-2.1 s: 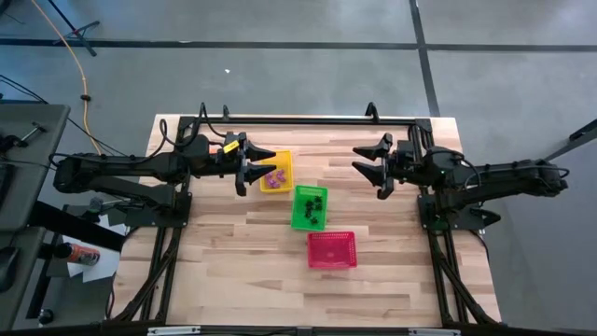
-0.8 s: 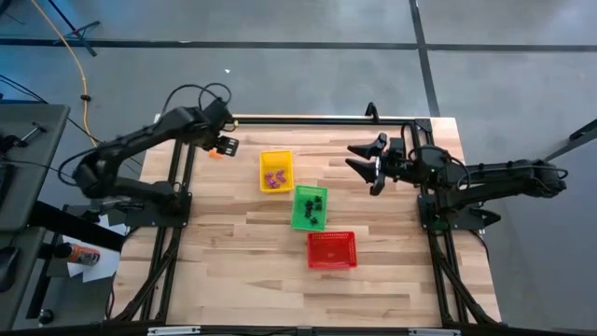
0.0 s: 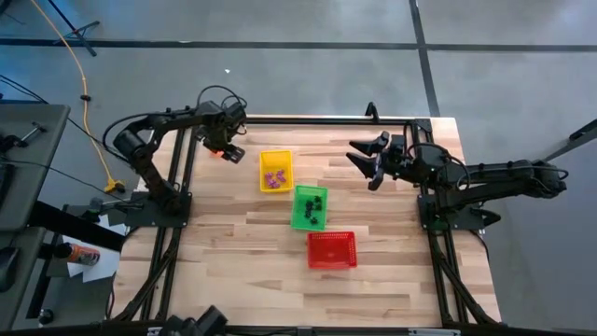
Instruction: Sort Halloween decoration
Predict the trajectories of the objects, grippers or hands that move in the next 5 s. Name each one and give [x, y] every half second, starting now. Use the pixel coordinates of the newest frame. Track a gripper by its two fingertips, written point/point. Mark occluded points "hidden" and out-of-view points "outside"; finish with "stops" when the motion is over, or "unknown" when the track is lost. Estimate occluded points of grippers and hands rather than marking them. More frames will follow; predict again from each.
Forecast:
small orange decoration: [218, 154] [219, 154] [219, 154] hidden hidden hidden [269, 164] [269, 165] [270, 166] [296, 197] [328, 237]
robot's left gripper: [216, 154]/[224, 159] [217, 147]/[225, 153] [216, 153]/[224, 158] [220, 156]/[221, 157] [224, 148]/[224, 148] [266, 119]/[266, 119] [278, 151]/[278, 151] [268, 163]/[268, 163] [268, 164]/[268, 164] [304, 194]/[304, 194] [336, 239]/[336, 239]

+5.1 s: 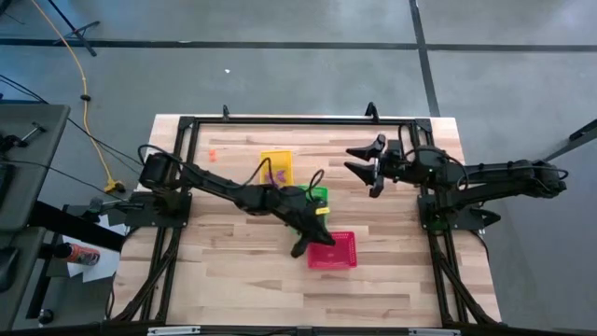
robot's left gripper: [335, 245]/[335, 245] [332, 257]/[332, 257] [333, 251]/[333, 251] [334, 226]/[333, 236] [303, 173]/[302, 185] [279, 175]/[278, 186] [274, 171]/[274, 181] [273, 169]/[274, 178] [257, 149]/[257, 158] [252, 146]/[253, 154] [252, 147]/[254, 155]
robot's right gripper: [345, 162]/[347, 150] [343, 169]/[345, 159] [343, 168]/[345, 158] [343, 168]/[345, 158] [343, 164]/[346, 153] [343, 164]/[346, 154] [343, 166]/[345, 155] [343, 163]/[346, 154] [346, 149]/[350, 144] [383, 131]/[394, 132] [377, 151]/[388, 154]

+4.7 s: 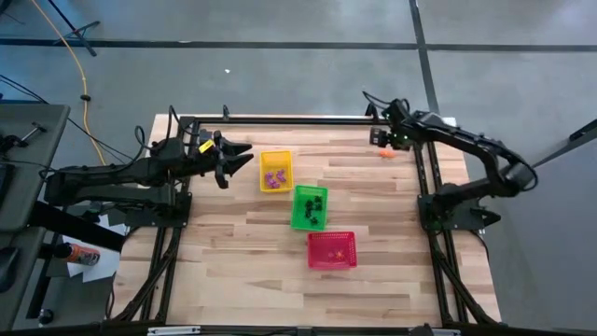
small orange decoration: [391, 154] hidden hidden hidden hidden hidden hidden hidden [381, 170] [380, 174] [379, 178]
robot's right gripper: [380, 145]/[392, 146] [377, 152]/[387, 155] [376, 159]/[376, 159] [376, 155]/[376, 155] [383, 153]/[383, 153] [390, 170]/[390, 170] [384, 160]/[391, 162] [385, 163]/[390, 166] [378, 165]/[383, 167] [380, 166]/[382, 167] [380, 163]/[380, 163]

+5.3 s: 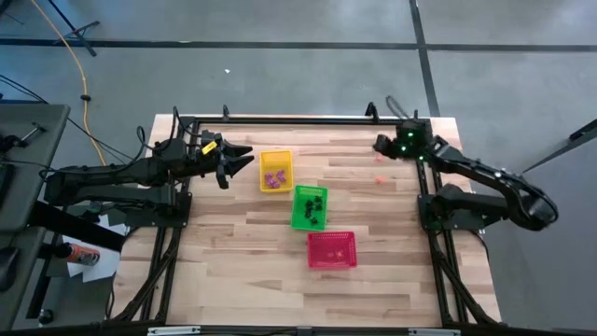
small orange decoration: [375, 149] [363, 143] [343, 161] [337, 165] [337, 165] [337, 167] [336, 173] [335, 180] [332, 198] hidden hidden
robot's left gripper: [253, 149]/[254, 157] [252, 148]/[254, 156] [252, 146]/[253, 154] [254, 153]/[254, 162] [255, 162]/[254, 173] [255, 170]/[255, 170] [255, 169]/[255, 169] [255, 169]/[255, 169] [255, 167]/[255, 167] stops
robot's right gripper: [373, 148]/[373, 148] [366, 131]/[366, 131] [341, 163]/[341, 163] [338, 163]/[338, 163] [338, 163]/[338, 163] [338, 163]/[338, 163] [338, 165]/[338, 165] [338, 165]/[338, 165] [333, 196]/[333, 196] [324, 242]/[324, 242] [323, 254]/[323, 254]

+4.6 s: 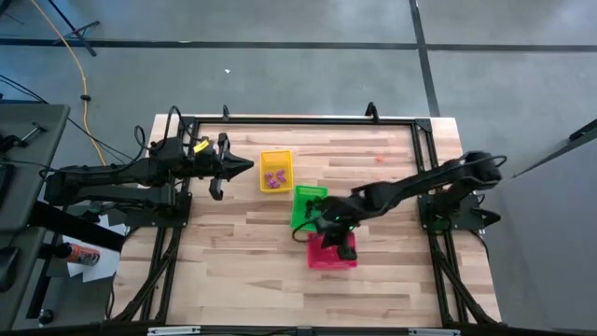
robot's left gripper: [254, 164]/[254, 164] [254, 164]/[254, 164] [254, 164]/[254, 164] [255, 166]/[255, 166] [256, 169]/[256, 169] [255, 164]/[255, 164] [255, 163]/[255, 163] [255, 163]/[255, 163] [255, 163]/[255, 163] [252, 145]/[253, 147] [217, 153]/[227, 154]
robot's right gripper: [323, 247]/[323, 247] [323, 254]/[323, 254] [322, 254]/[322, 252] [328, 255]/[326, 243] [367, 218]/[369, 206] [343, 185]/[347, 176] [341, 170]/[343, 158] [342, 166]/[342, 165] [342, 169]/[342, 169] [342, 165]/[342, 165] [342, 161]/[342, 161]

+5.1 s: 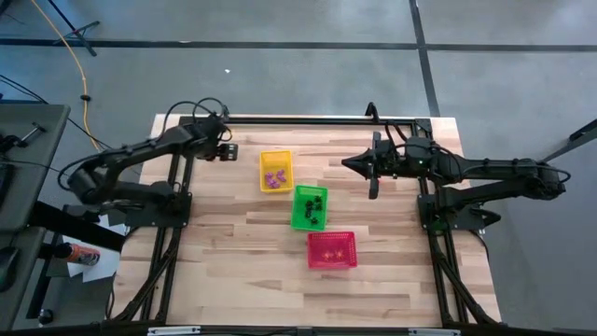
small orange decoration: hidden hidden hidden hidden hidden [268, 164] [271, 181] [271, 181] [273, 180] [286, 189] [299, 198]
robot's left gripper: [215, 155]/[225, 156] [209, 159]/[220, 160] [212, 162]/[219, 163] [223, 166]/[223, 166] [255, 152]/[255, 152] [269, 176]/[269, 176] [270, 184]/[270, 184] [270, 184]/[270, 184] [271, 182]/[271, 182] [276, 185]/[276, 185] [298, 204]/[298, 204]
robot's right gripper: [342, 162]/[342, 162] [342, 162]/[342, 162] [342, 165]/[342, 165] [342, 167]/[342, 167] [340, 168]/[340, 168] [331, 174]/[331, 174] [331, 177]/[331, 177] [331, 171]/[331, 171] stops

